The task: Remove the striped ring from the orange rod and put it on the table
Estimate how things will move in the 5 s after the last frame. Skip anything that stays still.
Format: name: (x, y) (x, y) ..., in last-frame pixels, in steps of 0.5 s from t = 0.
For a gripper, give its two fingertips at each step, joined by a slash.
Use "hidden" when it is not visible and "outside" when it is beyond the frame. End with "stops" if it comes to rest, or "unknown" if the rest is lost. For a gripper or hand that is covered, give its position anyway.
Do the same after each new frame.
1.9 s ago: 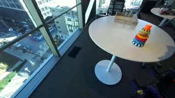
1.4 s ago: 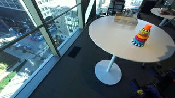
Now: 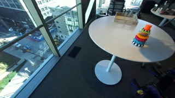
gripper: (163, 11)/(154, 11) (164, 17)/(154, 18) (165, 23)/(155, 25) (164, 24)/(154, 26) (160, 26)/(150, 28) (156, 28)/(146, 29) (153, 29)/(144, 30) (152, 30)/(143, 31) (151, 29)/(141, 30) (150, 29)/(141, 30) (148, 29)/(142, 30)

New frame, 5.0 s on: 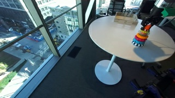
small black-and-white striped ring: (145, 29) (148, 24) (152, 20) (159, 21) (161, 28) (159, 35) (158, 38) (154, 41) (150, 43) stops
gripper: (148, 29)/(142, 30) (150, 25)/(143, 26) (154, 20)/(147, 20) (161, 21)/(154, 21) (164, 29)/(157, 28) (163, 36)/(156, 36) (161, 39)/(154, 39) (162, 39)/(154, 39) (163, 37)/(152, 39) (163, 35)/(154, 37) (169, 29)/(160, 31)

